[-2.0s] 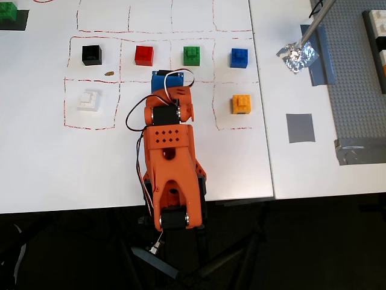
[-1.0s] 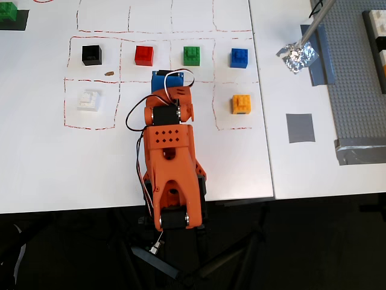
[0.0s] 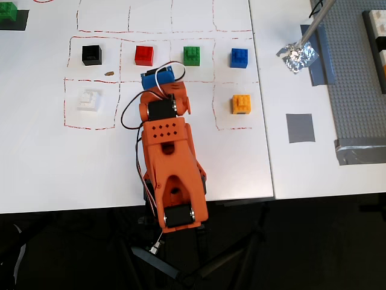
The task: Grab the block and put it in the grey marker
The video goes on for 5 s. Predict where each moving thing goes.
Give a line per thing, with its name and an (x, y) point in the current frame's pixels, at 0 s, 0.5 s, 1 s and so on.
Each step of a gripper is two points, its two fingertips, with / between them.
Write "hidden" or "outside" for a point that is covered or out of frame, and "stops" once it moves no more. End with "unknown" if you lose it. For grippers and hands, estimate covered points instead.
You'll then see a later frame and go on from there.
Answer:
gripper: (156, 78)/(156, 78) (121, 52)/(121, 52) (96, 56)/(97, 51) (100, 64)/(103, 40) (101, 66)/(102, 41) (103, 70)/(103, 47) (101, 66)/(100, 53) (94, 66)/(97, 52) (110, 54)/(122, 41) (203, 65)/(220, 58) (270, 103)/(288, 103)

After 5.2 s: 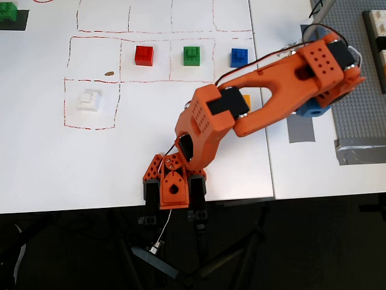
gripper: (288, 109)/(305, 110) (303, 127)/(320, 127) (302, 132)/(318, 132) (299, 136)/(324, 135) (296, 137)/(327, 137) (280, 122)/(297, 119) (232, 93)/(232, 93) (187, 54)/(187, 54) (165, 74)/(165, 74) stops

